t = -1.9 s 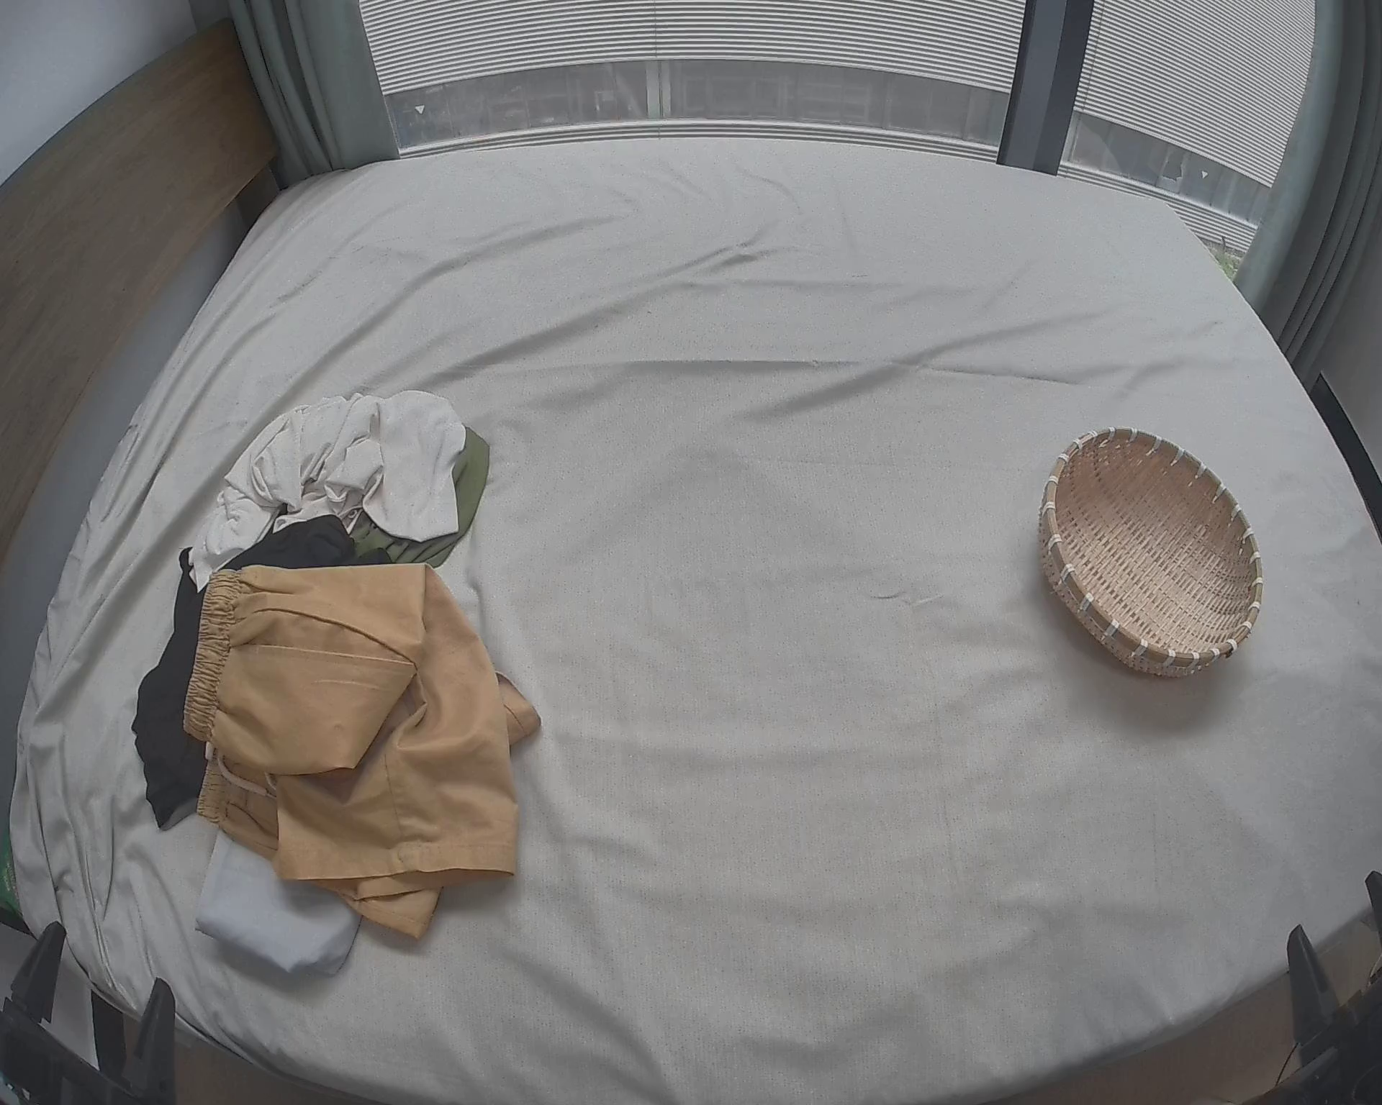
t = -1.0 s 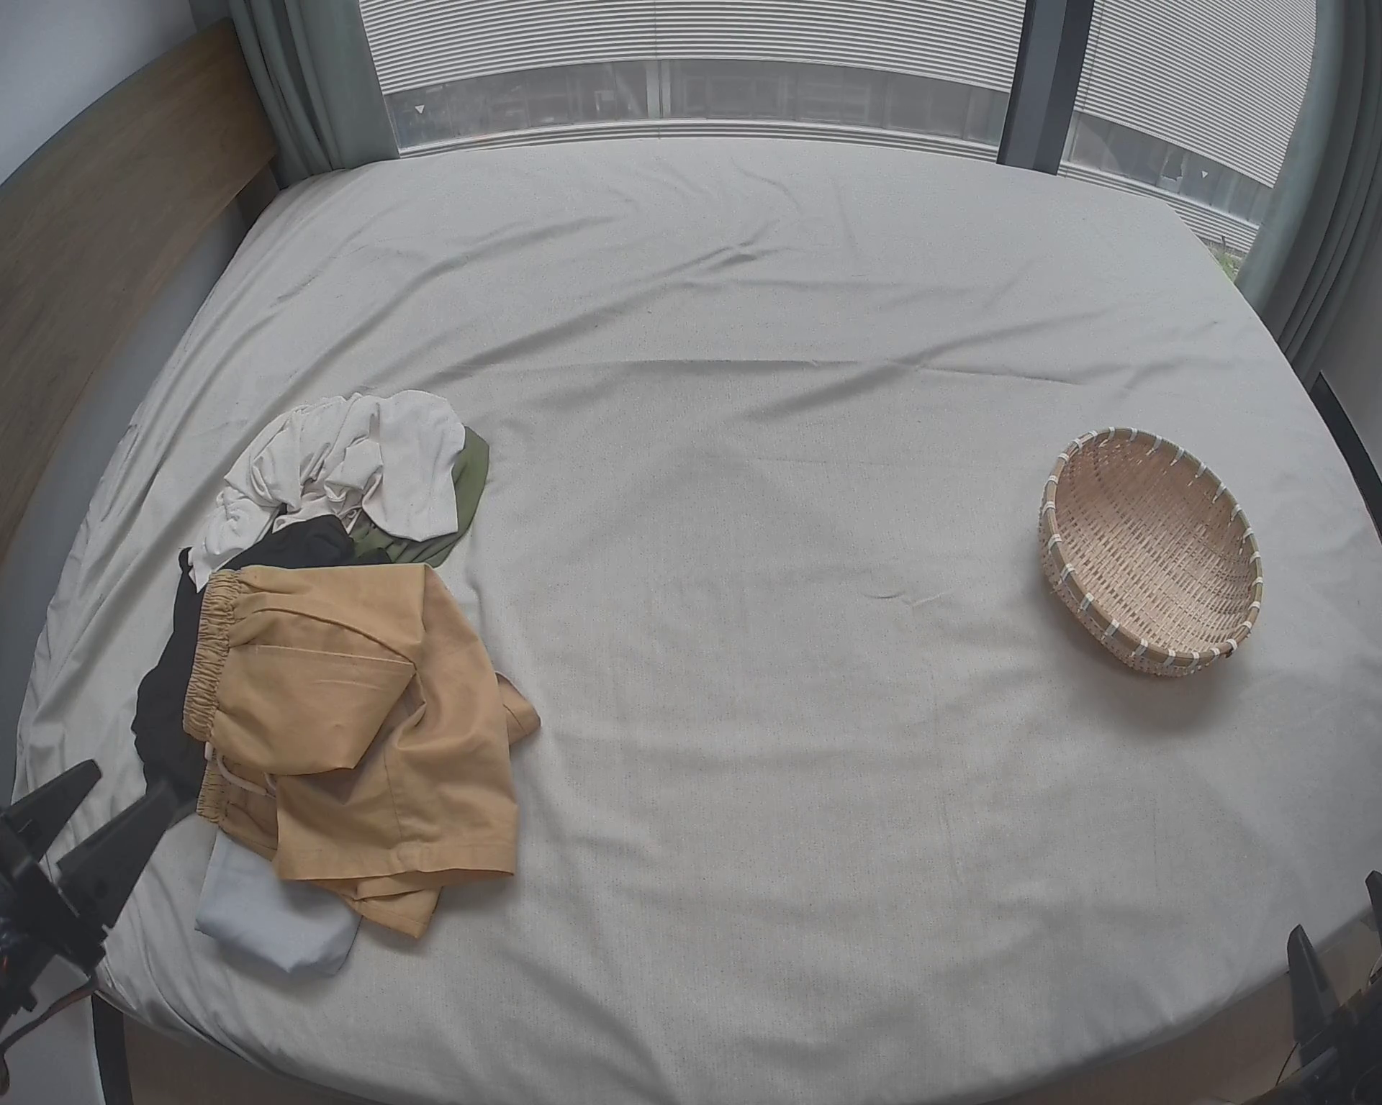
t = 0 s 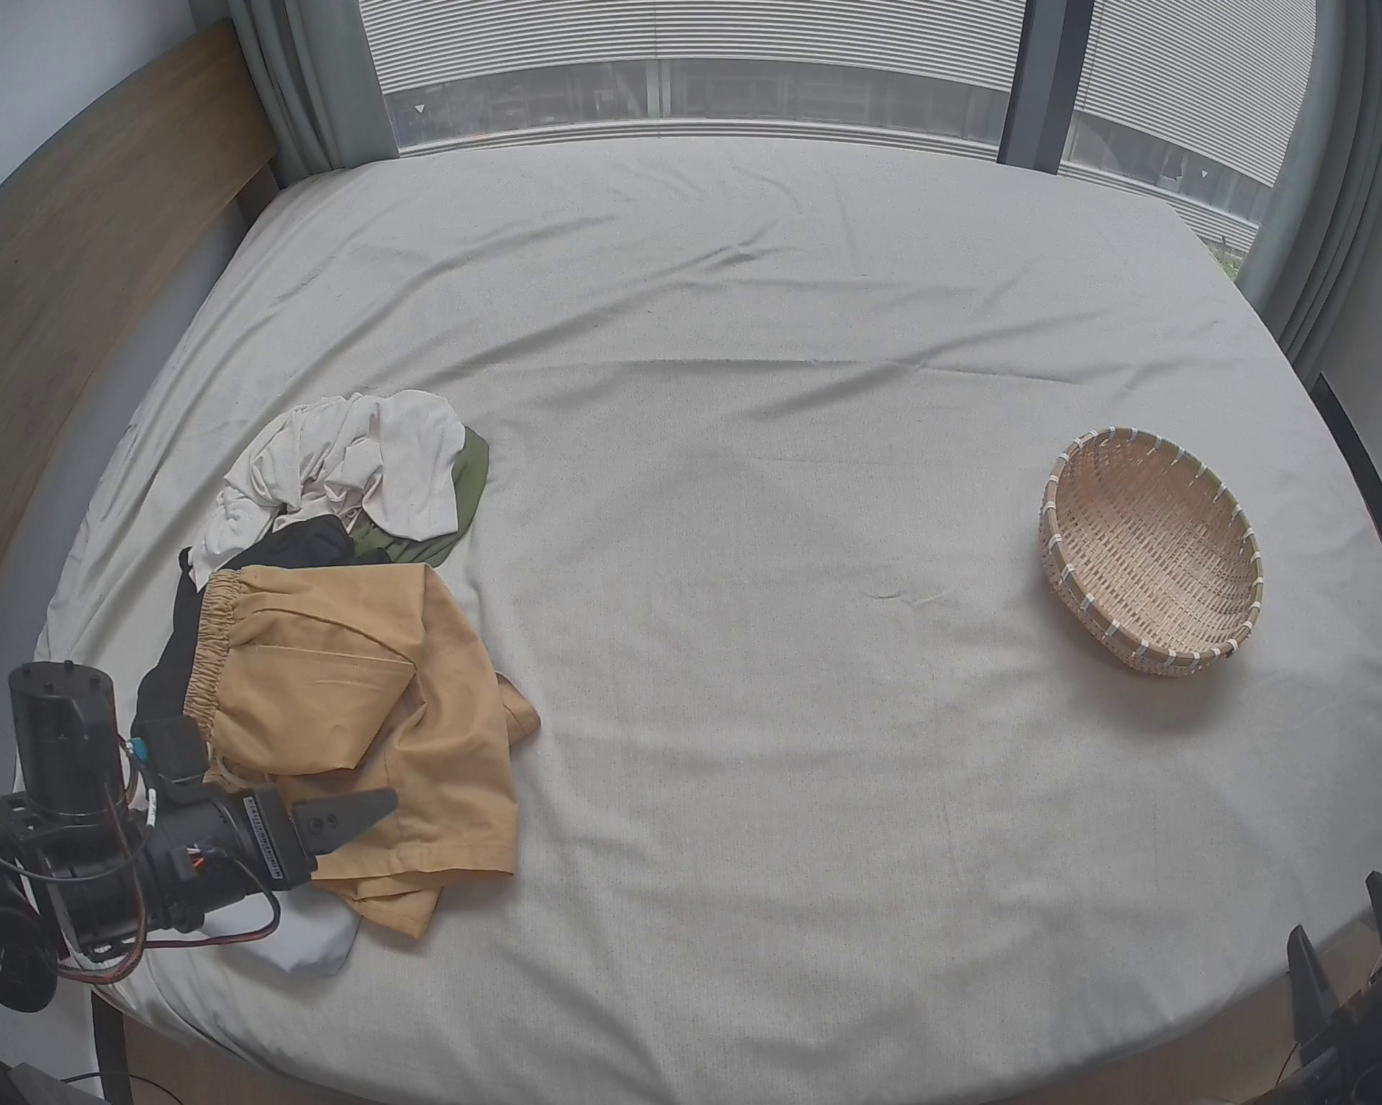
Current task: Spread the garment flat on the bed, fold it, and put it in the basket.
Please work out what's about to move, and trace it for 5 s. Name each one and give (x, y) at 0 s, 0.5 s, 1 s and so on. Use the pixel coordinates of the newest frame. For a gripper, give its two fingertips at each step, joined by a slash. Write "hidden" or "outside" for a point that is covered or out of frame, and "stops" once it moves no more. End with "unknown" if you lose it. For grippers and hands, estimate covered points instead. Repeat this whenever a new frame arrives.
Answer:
tan drawstring shorts: (354, 738) (354, 738) (354, 738) (354, 738) (354, 738) (354, 738) (356, 736) (376, 735) (396, 734) (466, 741) (589, 739)
robot's left gripper: (307, 818)/(394, 798) (331, 883)/(420, 866) (350, 937)/(439, 914) (383, 932)/(468, 901) (401, 896)/(478, 854) (408, 862)/(480, 818) (415, 853)/(484, 808) (437, 831)/(474, 807) (521, 802)/(526, 799) (683, 777)/(690, 775) (821, 734)/(827, 731)

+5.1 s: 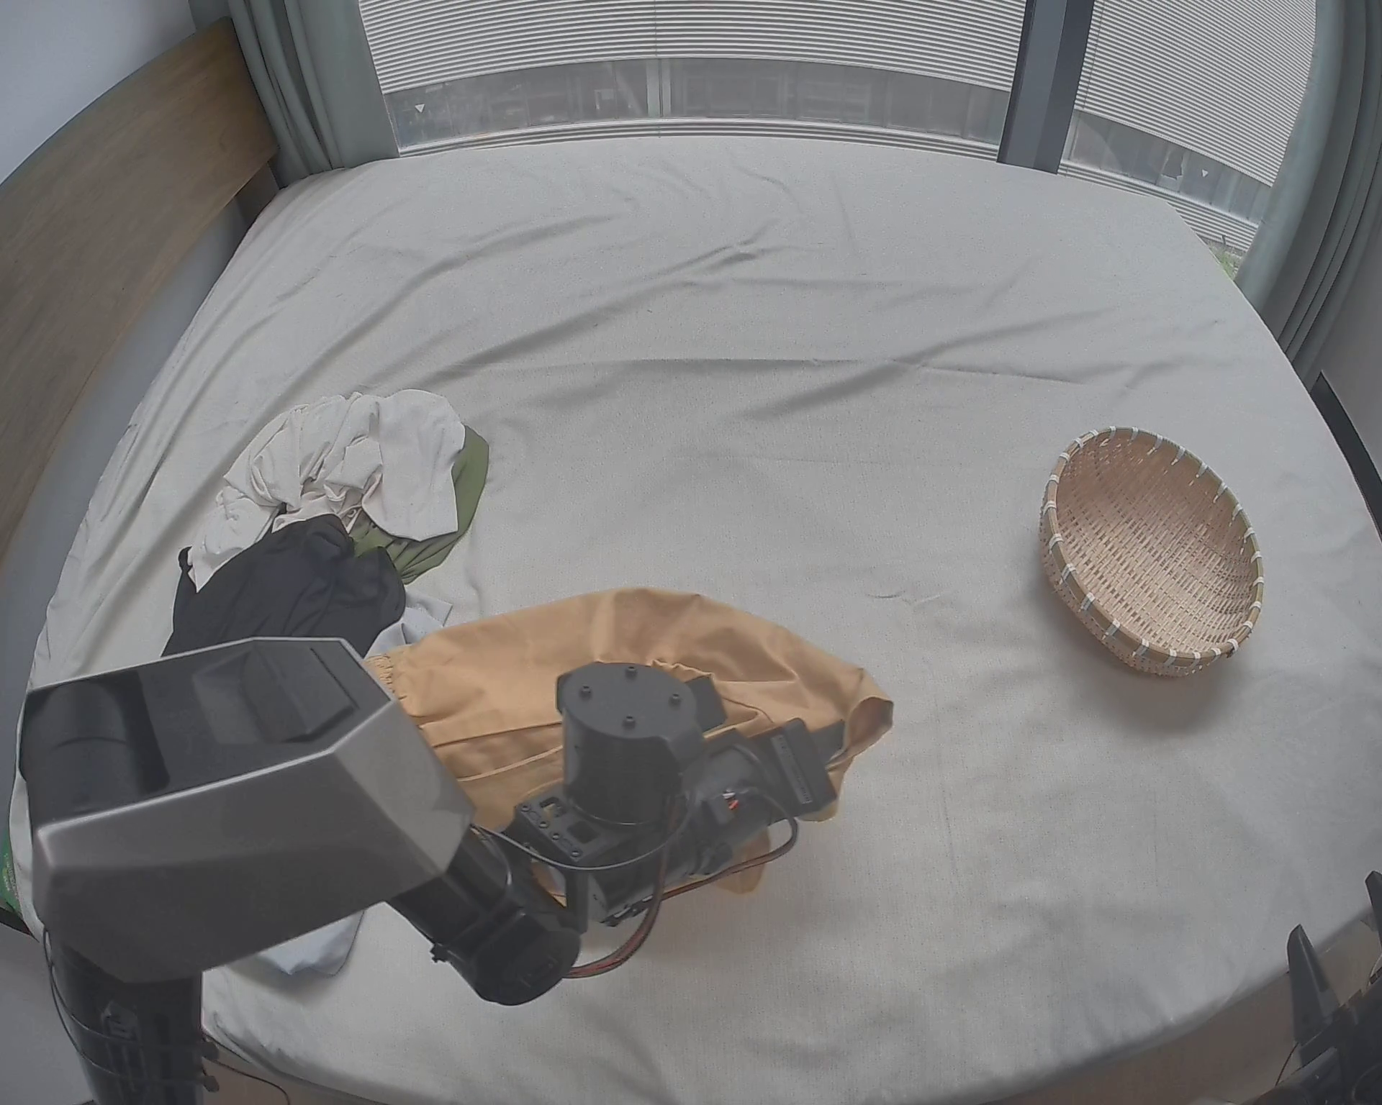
tan drawstring shorts: (613, 738) (704, 751) (708, 777) stops
robot's left gripper: (851, 731)/(858, 729) (941, 748)/(949, 747) (879, 801)/(980, 780) (838, 862)/(955, 848) (615, 832)/(716, 833) (444, 802)/(519, 798) (428, 793)/(502, 804) (473, 785)/(541, 798) (526, 778)/(595, 796) (550, 783)/(620, 803) (585, 785)/(590, 786)

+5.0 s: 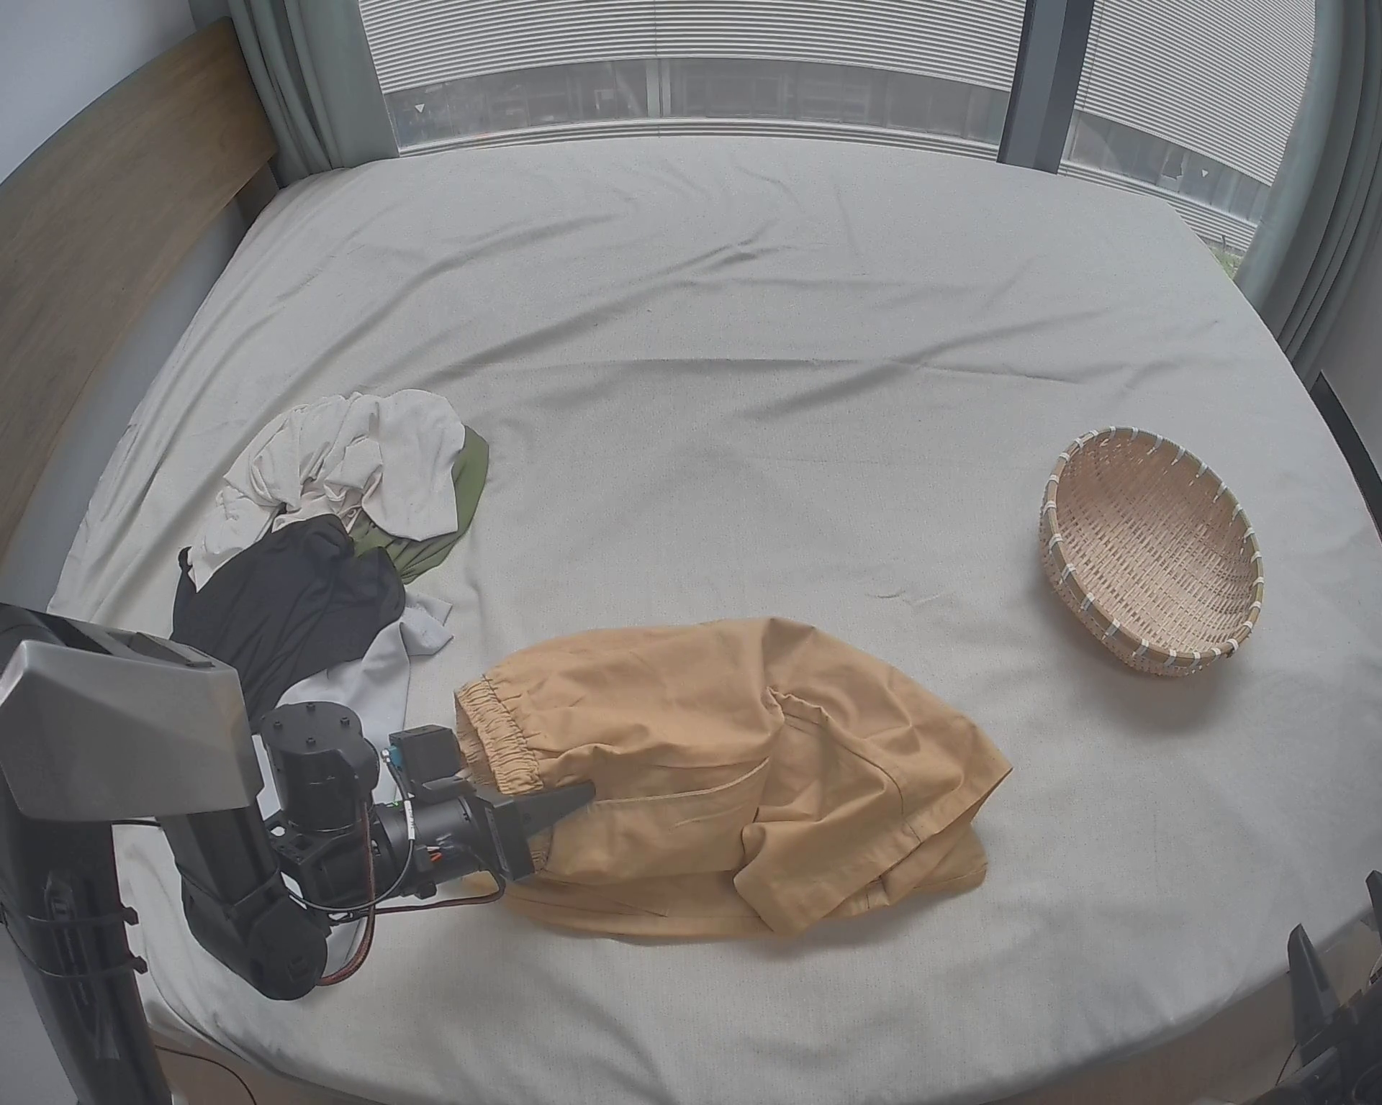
tan drawstring shorts: (717, 781) (713, 777) (704, 764) stops
robot's left gripper: (585, 785)/(590, 786) (555, 674)/(560, 675) (530, 635)/(534, 635) (487, 614)/(491, 614) (503, 620)/(506, 620) stops
robot's right gripper: (1304, 921)/(1375, 870) (1311, 914)/(1381, 865) (1361, 858)/outside (1288, 865)/(1319, 793) (1185, 785)/(1211, 740) (1007, 759)/(1046, 751) (921, 821)/(976, 814) (867, 837)/(937, 827) (863, 861)/(935, 849) (862, 844)/(934, 829) (908, 824)/(914, 823)

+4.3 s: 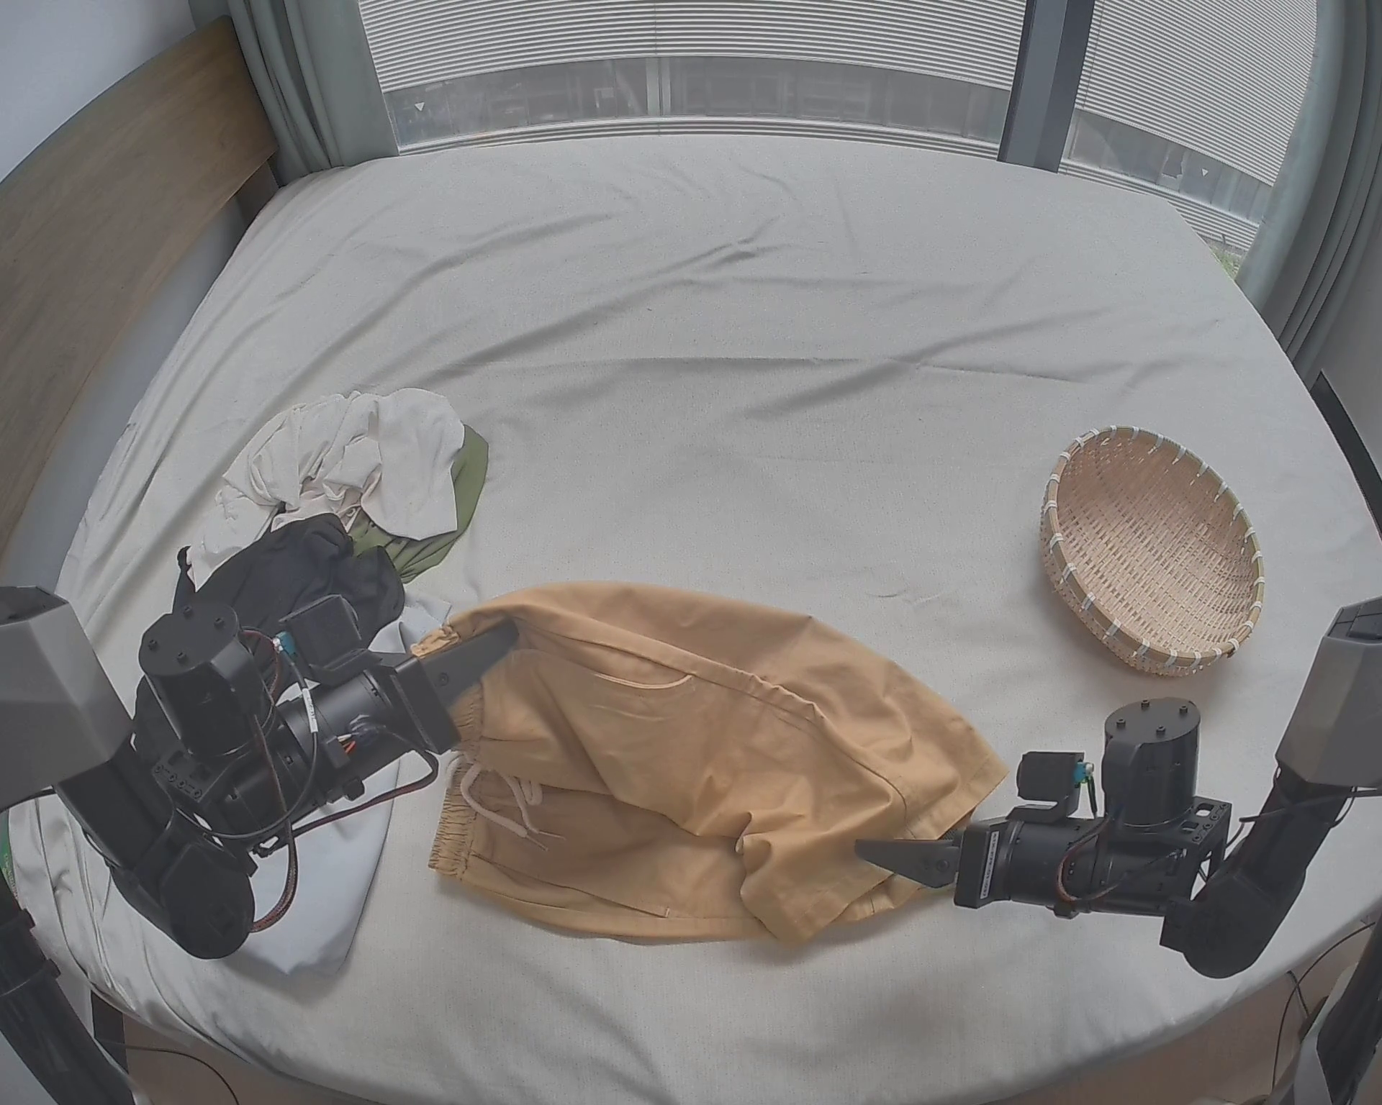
tan drawstring shorts: (700, 764) (702, 765) (704, 767) (706, 768) (712, 773) (710, 777) (710, 777) (710, 777) (713, 767) (716, 750) (720, 734)
robot's left gripper: (508, 629)/(512, 629) (504, 626)/(508, 626) (503, 626)/(508, 626) (500, 647)/(504, 647) (505, 670)/(509, 670) (507, 685)/(511, 685) (506, 686)/(510, 686) (506, 686)/(510, 686) (502, 682)/(506, 683) (450, 615)/(453, 614) (428, 629)/(431, 628)
robot's right gripper: (859, 836)/(931, 824) (879, 838)/(930, 826) (915, 823)/(918, 822) (991, 796)/(994, 795) (1028, 730)/(1030, 731) (967, 726)/(1010, 732) (913, 745)/(963, 758) (896, 709)/(946, 726) (919, 703)/(922, 704) (968, 619)/(970, 621) (1028, 581)/(1030, 583)

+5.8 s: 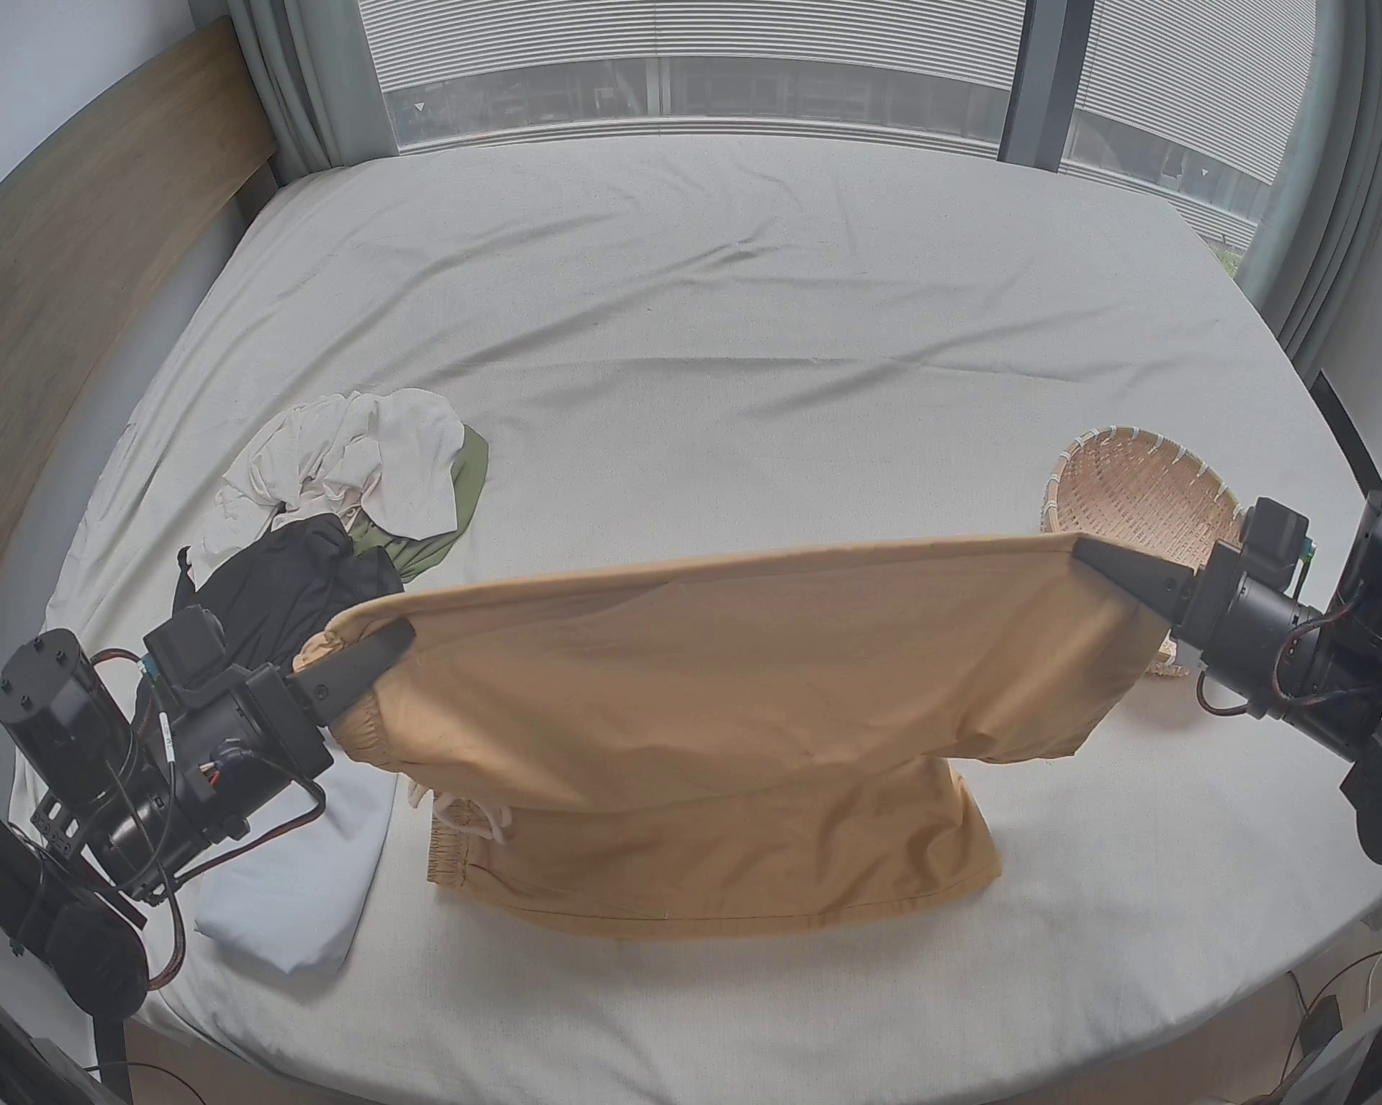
tan drawstring shorts: (730, 721) (726, 693) (730, 673) (730, 669) (723, 693) (717, 712) stops
robot's left gripper: (397, 622)/(400, 621) (420, 544)/(423, 542) (463, 477)/(467, 475) (478, 470)/(485, 466) (467, 525)/(530, 489) (435, 597)/(506, 567) (428, 691)/(503, 683) (443, 785)/(520, 795) (447, 807)/(524, 818) (448, 812)/(525, 823) (445, 824)/(523, 834)
robot's right gripper: (1085, 534)/(1087, 536) (1050, 482)/(1052, 485) (1008, 429)/(1009, 431) (981, 417)/(985, 421) (980, 466)/(1021, 494) (987, 583)/(1029, 598) (980, 714)/(1031, 715) (976, 819)/(1032, 807) (967, 867)/(1025, 852) (963, 868)/(1001, 858) (1004, 868)/(1008, 867)

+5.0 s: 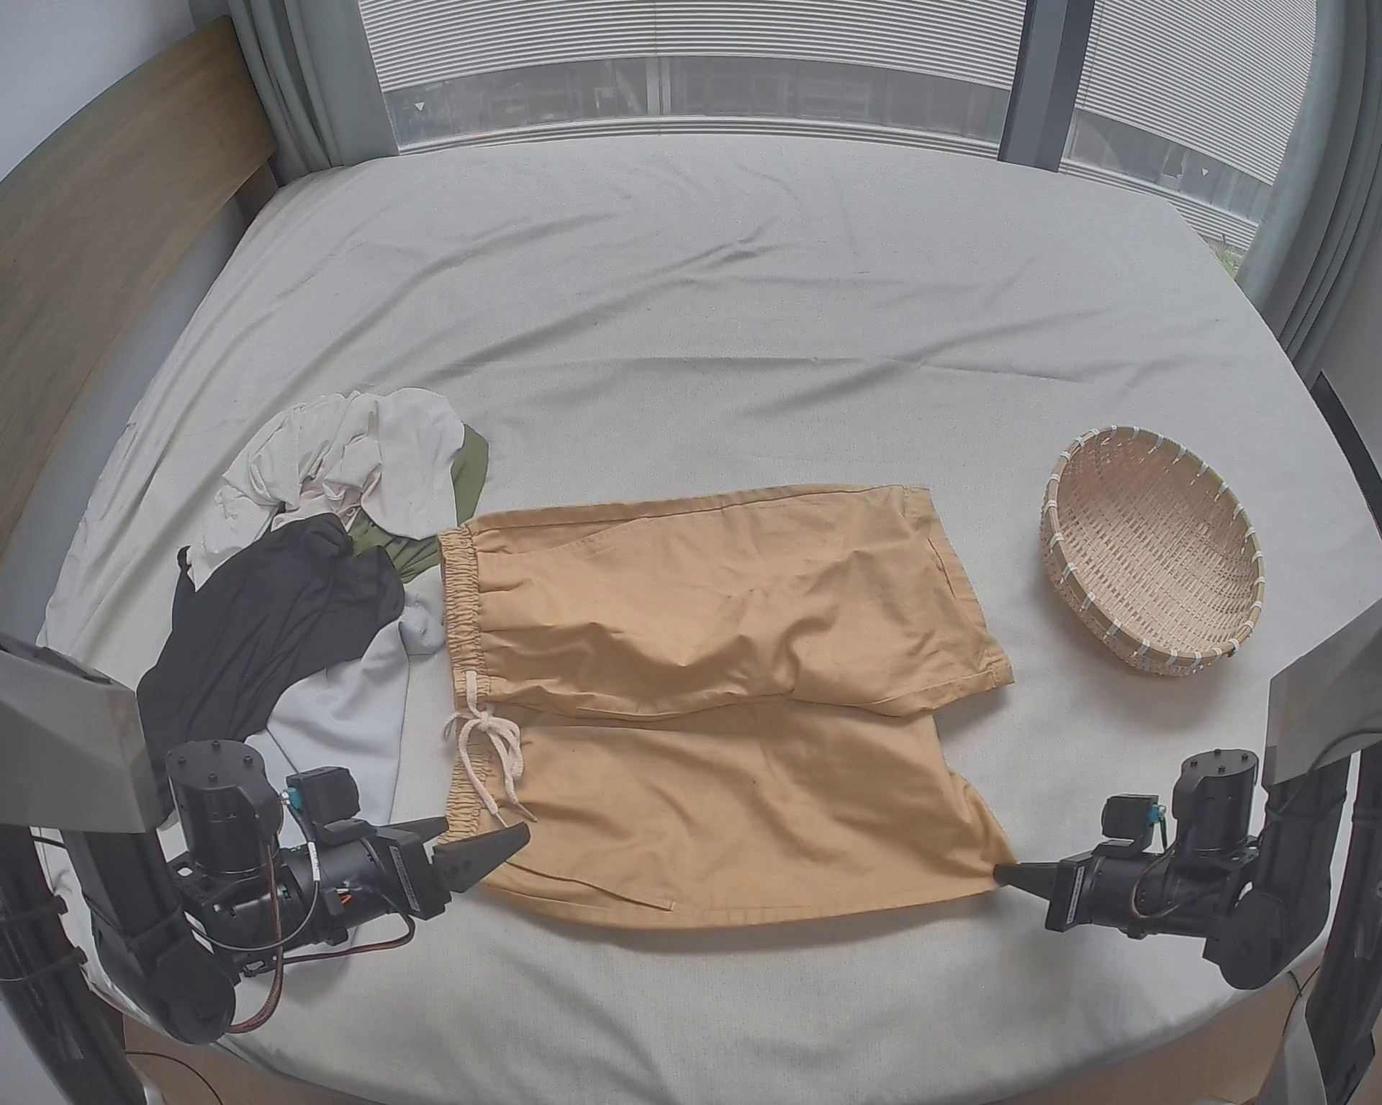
tan drawstring shorts: (717, 710) (723, 717) (723, 719) (721, 724) (715, 737) stops
robot's left gripper: (445, 824)/(523, 834) (430, 865)/(505, 869) (436, 853)/(513, 853) (479, 853)/(484, 853) (429, 896)/(434, 897) (403, 888)/(468, 899) (442, 843)/(518, 869) (497, 837)/(576, 867) (506, 850)/(585, 881) (504, 865)/(583, 896) (503, 873)/(582, 904)
robot's right gripper: (1004, 868)/(1008, 867) (1013, 894)/(1018, 893) (974, 873)/(1043, 851) (974, 873)/(1045, 852) (975, 873)/(1046, 852) (976, 858)/(1045, 847) (942, 793)/(998, 816) (905, 823)/(949, 859) (918, 774)/(941, 823) (927, 778)/(936, 825) (931, 759)/(955, 794)

